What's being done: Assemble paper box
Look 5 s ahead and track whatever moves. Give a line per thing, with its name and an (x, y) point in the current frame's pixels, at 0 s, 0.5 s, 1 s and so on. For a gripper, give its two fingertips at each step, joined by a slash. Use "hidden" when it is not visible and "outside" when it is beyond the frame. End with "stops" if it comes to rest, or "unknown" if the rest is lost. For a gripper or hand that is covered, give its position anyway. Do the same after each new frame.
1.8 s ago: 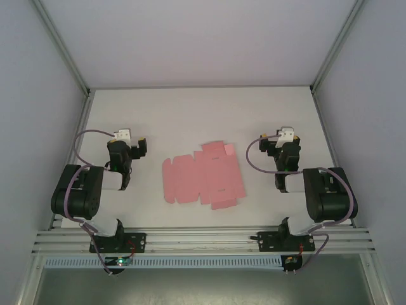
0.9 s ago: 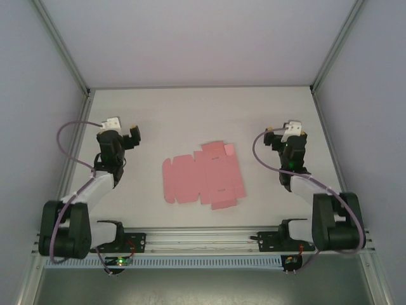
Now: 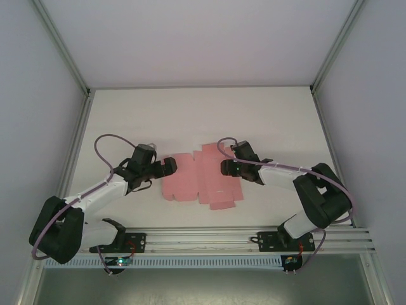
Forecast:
pink paper box: (204, 176) (203, 171) (204, 170) (207, 167) (200, 154) (199, 151) (198, 151) (199, 151) (201, 150) (202, 160) (202, 173)
robot's left gripper: (155, 169)/(174, 164) (158, 178)/(175, 172) (170, 174)/(181, 168) (184, 167)/(184, 166) (178, 158)/(178, 158) (169, 160)/(169, 161) (170, 162)/(170, 162) (166, 160)/(166, 160) (156, 163)/(165, 163) (132, 175)/(150, 168) (141, 168)/(161, 163)
robot's right gripper: (224, 165)/(234, 164) (227, 158)/(234, 159) (226, 157)/(233, 158) (227, 159)/(235, 160) (236, 151)/(253, 150) (244, 158)/(255, 151) (234, 151)/(237, 148) (236, 152)/(237, 151) (235, 150)/(235, 150) (234, 157)/(234, 157) (228, 153)/(228, 153)

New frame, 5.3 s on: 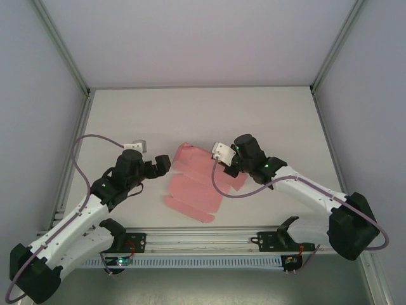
pink paper box: (202, 181) (203, 186) (201, 183) (199, 179) (197, 179) (195, 174) (194, 167) (192, 162) (189, 162) stops
robot's left gripper: (146, 161)/(167, 158) (148, 159)/(169, 156) (152, 159)/(172, 157) (160, 157)/(180, 156) (164, 154)/(183, 152) (165, 153)/(185, 150) (145, 154)/(165, 152) (155, 158)/(171, 156) (157, 151)/(168, 151) (158, 147)/(166, 147) (164, 146)/(165, 146)
robot's right gripper: (220, 156)/(220, 156) (212, 159)/(212, 158) (210, 152)/(210, 152) (209, 152)/(209, 152) (208, 153)/(208, 153) (210, 153)/(210, 152) (217, 144)/(217, 144) (219, 145)/(219, 145) (217, 144)/(217, 143) (213, 147)/(213, 147) (214, 145)/(214, 145)

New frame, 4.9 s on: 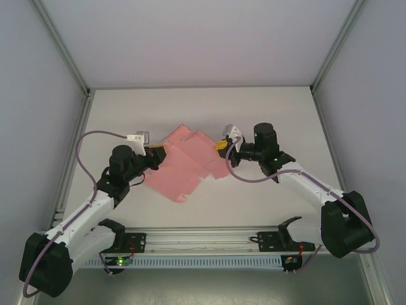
pink paper box: (187, 162) (187, 163) (190, 168) (194, 174) (199, 175) (207, 178) (203, 176) stops
robot's left gripper: (163, 146)/(166, 146) (163, 147)/(163, 147) (172, 155)/(172, 155) (182, 160)/(182, 160) (190, 163)/(190, 163) (198, 168)/(198, 168) (184, 161)/(197, 172) (156, 154)/(179, 160) (149, 155)/(173, 157) (144, 150)/(166, 145) (146, 147)/(165, 139)
robot's right gripper: (214, 146)/(214, 145) (212, 145)/(212, 145) (212, 146)/(212, 146) (212, 153)/(212, 153) (215, 153)/(215, 153) (219, 154)/(219, 154) (217, 152)/(217, 152) (210, 153)/(210, 153) stops

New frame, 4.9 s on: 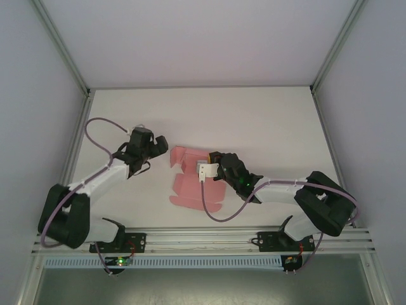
robot's left gripper: (143, 150)/(162, 141) (159, 148)/(177, 142) (168, 154)/(181, 150) (178, 152)/(184, 151) (158, 152)/(170, 149) (181, 166)/(187, 167) (184, 161)/(190, 164) (185, 164)/(191, 168) (182, 167)/(189, 172) (184, 164)/(189, 166) (188, 160)/(190, 160)
robot's right gripper: (209, 154)/(209, 153) (209, 154)/(209, 153) (209, 154)/(210, 154) (210, 154)/(210, 154) (211, 154)/(211, 154) (211, 155)/(211, 155) (212, 155)/(212, 155) (210, 159)/(210, 159) (208, 163)/(208, 163) stops

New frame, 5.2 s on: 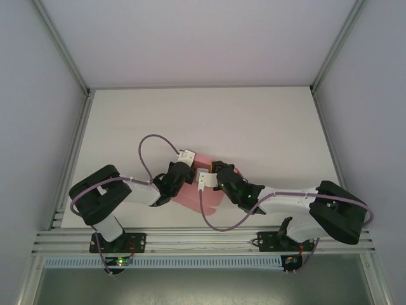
pink paper box: (202, 182) (203, 180) (202, 180) (200, 173) (193, 174) (192, 175) (195, 177) (198, 174) (200, 168) (196, 165) (197, 166)
robot's left gripper: (188, 159)/(190, 160) (186, 158)/(191, 159) (188, 159)/(189, 159) (180, 151)/(181, 151) (171, 156)/(172, 156) (171, 158)/(171, 158) (174, 160)/(175, 160) (181, 160)/(182, 160) (177, 153)/(178, 153) (170, 152)/(171, 151) (172, 154)/(173, 154)
robot's right gripper: (212, 163)/(212, 162) (211, 161)/(211, 161) (210, 167)/(211, 160) (208, 168)/(218, 145) (225, 140)/(250, 126) (216, 150)/(236, 135) (207, 154)/(226, 139) (210, 152)/(229, 142) (224, 152)/(244, 145) (227, 155)/(240, 155) (221, 152)/(229, 154)

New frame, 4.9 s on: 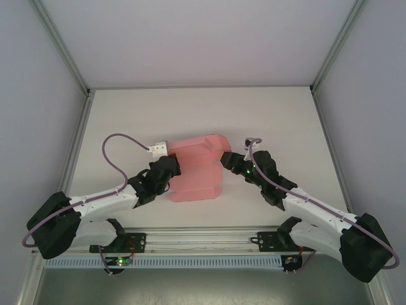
pink paper box: (197, 166) (198, 166) (199, 166) (200, 165) (200, 166) (202, 167) (205, 168) (208, 169) stops
robot's left gripper: (172, 154)/(173, 154) (173, 154)/(174, 154) (174, 154)/(175, 154) (175, 153)/(176, 153) (176, 155)/(177, 155) (178, 157)/(179, 157) (183, 157)/(184, 157) (187, 157)/(188, 157) stops
robot's right gripper: (222, 152)/(229, 153) (222, 152)/(227, 153) (221, 153)/(223, 153) (217, 152)/(217, 152) (209, 153)/(209, 153) (203, 155)/(210, 153) (228, 143)/(251, 138) (251, 136)/(270, 139) (226, 153)/(241, 148) (220, 162)/(230, 155) (222, 158)/(228, 154)

